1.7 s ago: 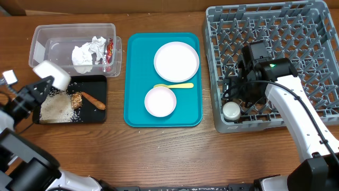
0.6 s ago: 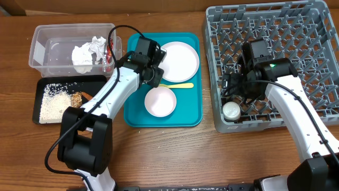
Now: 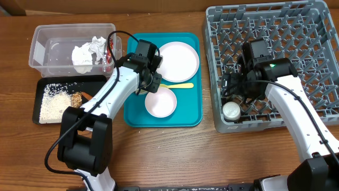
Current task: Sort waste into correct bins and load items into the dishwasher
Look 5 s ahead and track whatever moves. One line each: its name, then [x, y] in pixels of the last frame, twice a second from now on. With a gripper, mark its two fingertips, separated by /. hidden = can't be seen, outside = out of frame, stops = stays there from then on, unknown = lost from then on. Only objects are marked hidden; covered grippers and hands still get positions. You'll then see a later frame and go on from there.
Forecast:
pink bowl: [160, 101] [160, 101] [160, 101] [166, 97] [210, 46] [245, 13] [247, 16] [242, 22] [241, 26] [240, 29] [239, 30]
robot's left gripper: [146, 83]/[156, 86] [134, 54]/[157, 55] [90, 51]/[116, 43] [73, 54]/[98, 43] stops
robot's right gripper: [222, 89]/[246, 91] [188, 78]/[208, 78] [174, 97]/[186, 98] [177, 102]/[177, 102] [230, 51]/[230, 51] [267, 15]/[268, 15] [248, 23]/[249, 23] [250, 18]/[251, 18] [248, 15]/[251, 14] [267, 2]/[277, 12] outside

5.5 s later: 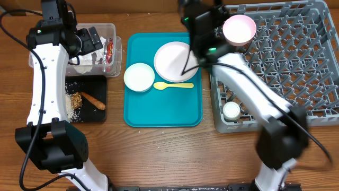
pink bowl: [239, 30] [239, 30] [239, 30] [239, 30] [243, 27] [253, 14] [249, 14] [243, 22] [239, 25] stops
robot's right gripper: [198, 9]/outside outside/[287, 3] [248, 26]/[259, 34] [252, 36]/[254, 37] [254, 38]/[254, 38] [273, 11]/[273, 11] [258, 9]/[258, 9] [251, 17]/[251, 17] [244, 22]/[244, 22] [243, 16]/[243, 16] [241, 19]/[241, 19]

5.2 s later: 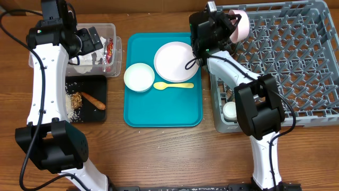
white bowl: [139, 77] [139, 77] [139, 77] [139, 77] [139, 77] [139, 77] [139, 77] [140, 78] [139, 80] [153, 69] [230, 42]
pink bowl: [238, 26] [228, 33] [226, 36] [224, 38] stops
robot's right gripper: [240, 19]/[240, 19] [222, 25]/[231, 12] [215, 13]/[229, 2] [191, 26]/[202, 13] [171, 42]/[190, 27] [155, 50]/[180, 45] [148, 73]/[164, 77] [151, 83]/[159, 85] [154, 84]/[154, 84] [165, 77]/[165, 77] [245, 52]/[245, 52]

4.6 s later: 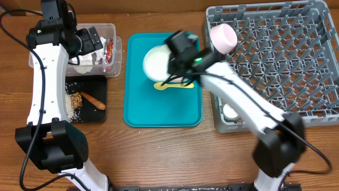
white bowl: [160, 64] [248, 36] [254, 37] [255, 48] [249, 55] [238, 64] [227, 76] stops
robot's right gripper: [180, 66]/[180, 66] [260, 51]/[260, 51] [262, 42]/[263, 42] [263, 47]/[263, 47] [256, 55]/[256, 55] [246, 68]/[251, 66] [211, 70]/[233, 60] [159, 60]/[183, 57] [180, 74]/[191, 79] [186, 75]/[194, 79] [189, 77]/[189, 77]

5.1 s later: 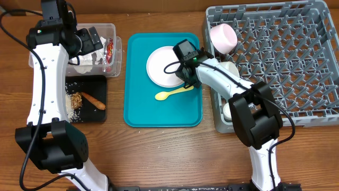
pink plate: [169, 66] [164, 63] [184, 31] [229, 22] [274, 13] [266, 24] [258, 35] [256, 38] stops
robot's right gripper: [189, 77]/[189, 77] [187, 64]/[187, 64] [217, 32]/[217, 32] [277, 18]/[277, 18] [291, 21]/[291, 21] [279, 36]/[279, 36] [269, 34]/[285, 38] [250, 16]/[275, 23] [174, 55]/[191, 56] [163, 80]/[174, 83] [166, 91]/[176, 95]

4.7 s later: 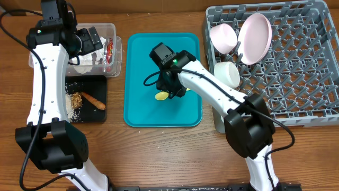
yellow spoon: [174, 92] [174, 92] [174, 91] hidden hidden [177, 73] [177, 73] [177, 72] [177, 70] [179, 75] [224, 66]
robot's right gripper: [165, 88]/[176, 91] [165, 92]/[175, 96] [171, 88]/[173, 90] [173, 89]/[173, 89] [167, 82]/[183, 87] [172, 60]/[188, 68] [171, 69]/[184, 76] [173, 69]/[180, 74] [175, 70]/[175, 70] [177, 78]/[177, 78] [211, 58]/[211, 58]

